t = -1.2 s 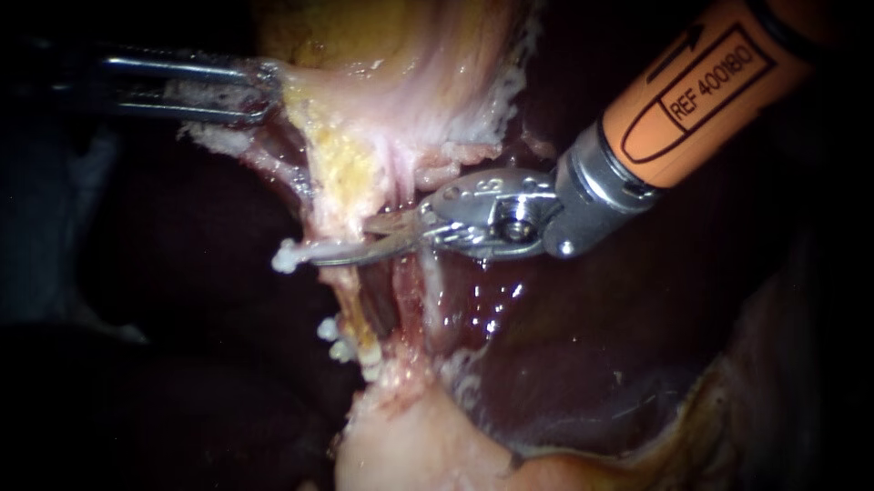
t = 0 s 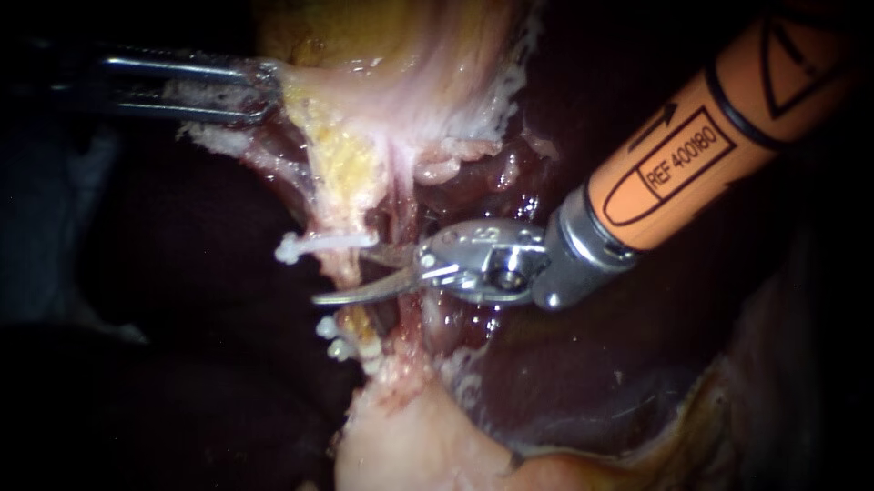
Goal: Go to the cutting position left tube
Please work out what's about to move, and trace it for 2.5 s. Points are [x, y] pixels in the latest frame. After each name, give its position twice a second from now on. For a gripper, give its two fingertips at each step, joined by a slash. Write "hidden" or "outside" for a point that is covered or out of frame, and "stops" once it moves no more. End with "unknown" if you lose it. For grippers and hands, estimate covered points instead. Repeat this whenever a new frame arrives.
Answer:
pale tissue tube with white clips: [340, 277] [337, 278] [333, 281] [326, 282] [316, 305] [310, 317]
right gripper: [311, 300]/[328, 250] [300, 318]/[313, 262] [262, 340]/[268, 273] [247, 340]/[254, 273] [227, 376]/[232, 303] [216, 396]/[218, 320]

